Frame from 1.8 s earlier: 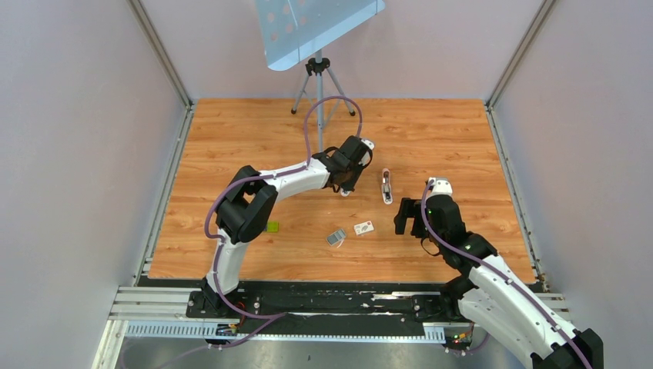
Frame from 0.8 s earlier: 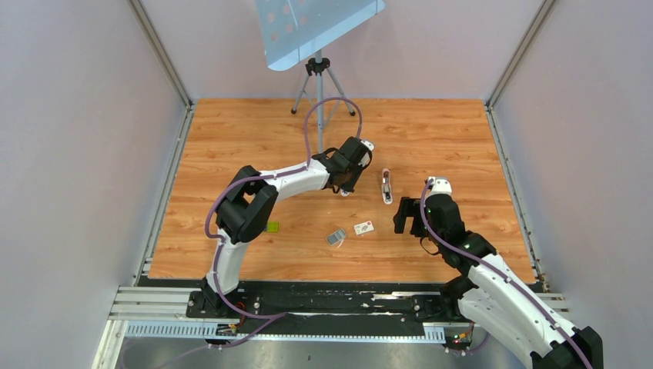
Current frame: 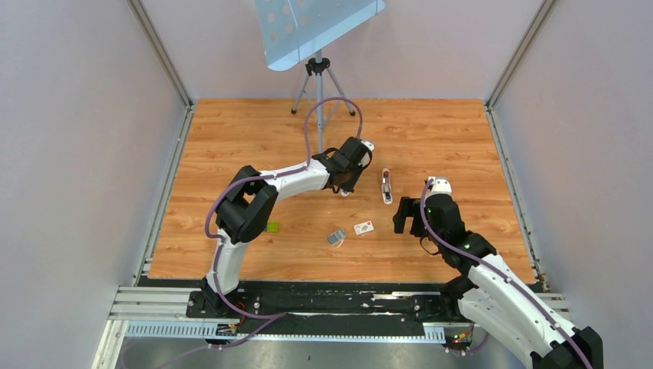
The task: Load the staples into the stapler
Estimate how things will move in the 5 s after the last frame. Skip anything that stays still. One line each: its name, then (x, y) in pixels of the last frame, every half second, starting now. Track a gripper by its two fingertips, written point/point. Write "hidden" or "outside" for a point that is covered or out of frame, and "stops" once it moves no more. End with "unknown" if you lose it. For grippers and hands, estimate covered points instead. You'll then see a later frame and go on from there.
robot's left gripper: (348, 183)/(350, 185) (347, 183)/(350, 184) (347, 182)/(350, 184) (347, 182)/(350, 184) (346, 183)/(350, 186) (345, 180)/(351, 184) (343, 169)/(350, 173) (345, 170)/(352, 174) (343, 177)/(350, 180) stops

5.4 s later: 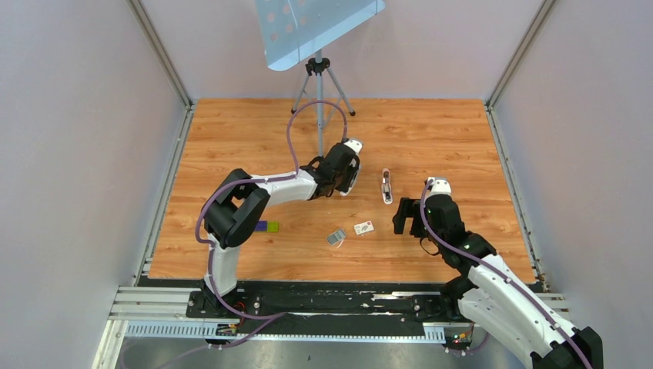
robot's left gripper: (341, 178)/(348, 181) (344, 173)/(351, 176) (344, 175)/(351, 178) (343, 177)/(350, 181) (343, 175)/(350, 178) (338, 184)/(345, 187) (338, 183)/(345, 184) (340, 188)/(346, 189) (340, 189)/(346, 190) (340, 188)/(346, 189) (333, 189)/(340, 189)
robot's right gripper: (395, 218)/(423, 218) (395, 217)/(423, 218) (395, 217)/(423, 218) (395, 217)/(423, 218) (392, 211)/(421, 212) (370, 164)/(383, 163) (355, 155)/(363, 155) (351, 160)/(356, 160) (351, 164)/(356, 165) (351, 170)/(356, 171) (350, 175)/(355, 176)

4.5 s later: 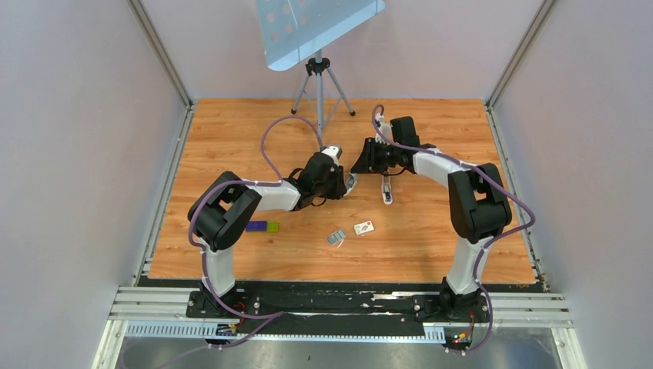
robot's left gripper: (340, 188)/(346, 189) (332, 189)/(339, 189) (329, 180)/(336, 180) (333, 181)/(340, 181) (337, 182)/(341, 182) (335, 186)/(338, 186) (325, 180)/(333, 180) (297, 147)/(324, 149) (283, 184)/(305, 181) (267, 182)/(292, 183) (287, 214)/(295, 212)
robot's right gripper: (351, 171)/(356, 171) (350, 175)/(355, 176) (344, 180)/(350, 182) (344, 188)/(350, 188) (345, 188)/(351, 188) (346, 189)/(351, 188) (346, 187)/(360, 186) (354, 192)/(379, 185) (354, 217)/(367, 210) (334, 234)/(341, 230) (326, 236)/(332, 232)

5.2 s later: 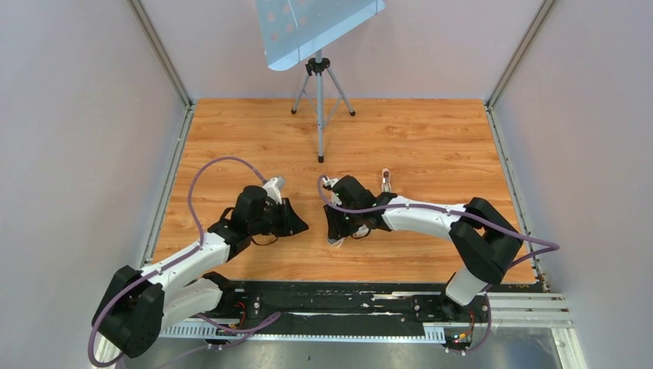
robot's left gripper: (306, 226)/(308, 226) (317, 243)/(317, 243) (325, 241)/(325, 241) stops

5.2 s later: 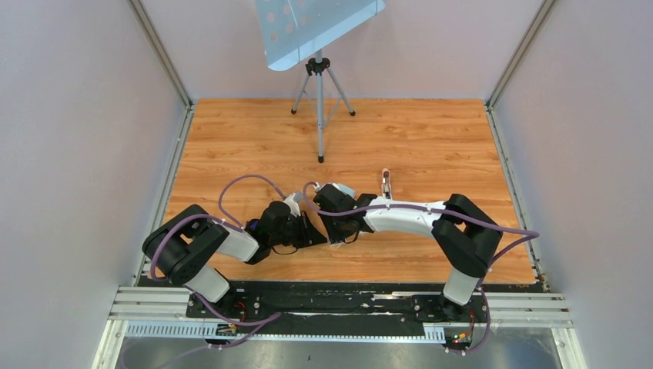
staple strip: hidden hidden hidden (371, 201) (371, 201) hidden hidden hidden hidden hidden (347, 191)
robot's left gripper: (327, 239)/(327, 239) (324, 238)/(326, 238) (308, 220)/(329, 220) (292, 190)/(318, 196) (276, 196)/(304, 207) (284, 202)/(308, 211) (284, 203)/(305, 208) (284, 204)/(303, 208) (280, 205)/(306, 210) (284, 204)/(303, 206) (302, 191)/(316, 192)
robot's right gripper: (330, 239)/(336, 237) (331, 239)/(335, 237) (341, 216)/(345, 215) (382, 195)/(387, 194) (374, 193)/(381, 191) (366, 197)/(374, 195) (366, 198)/(371, 195) (366, 198)/(371, 196) (368, 202)/(376, 198) (370, 202)/(373, 201) (357, 197)/(360, 196)

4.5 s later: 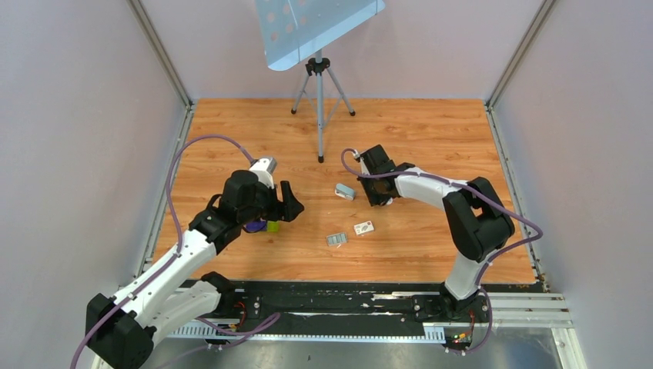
staple strip: hidden (347, 191) (340, 191) (335, 187) (335, 185) (335, 184) (334, 184) (328, 184) hidden hidden (303, 219)
robot's left gripper: (284, 204)/(303, 206) (302, 191)/(315, 192) (322, 181)/(329, 183) (330, 181)/(333, 182) (333, 179)/(335, 180) (335, 178)/(335, 179) (335, 179)/(335, 180) (330, 178)/(331, 178) (303, 193)/(306, 193) (302, 211)/(305, 212) (301, 213)/(309, 215)
robot's right gripper: (370, 202)/(373, 201) (357, 197)/(360, 196) (341, 191)/(343, 190) (336, 187)/(338, 186) (335, 185)/(336, 184) (334, 185)/(335, 184) (334, 186)/(335, 185) (336, 190)/(339, 188) (349, 196)/(354, 195) (361, 193)/(368, 192) (364, 196)/(371, 194)

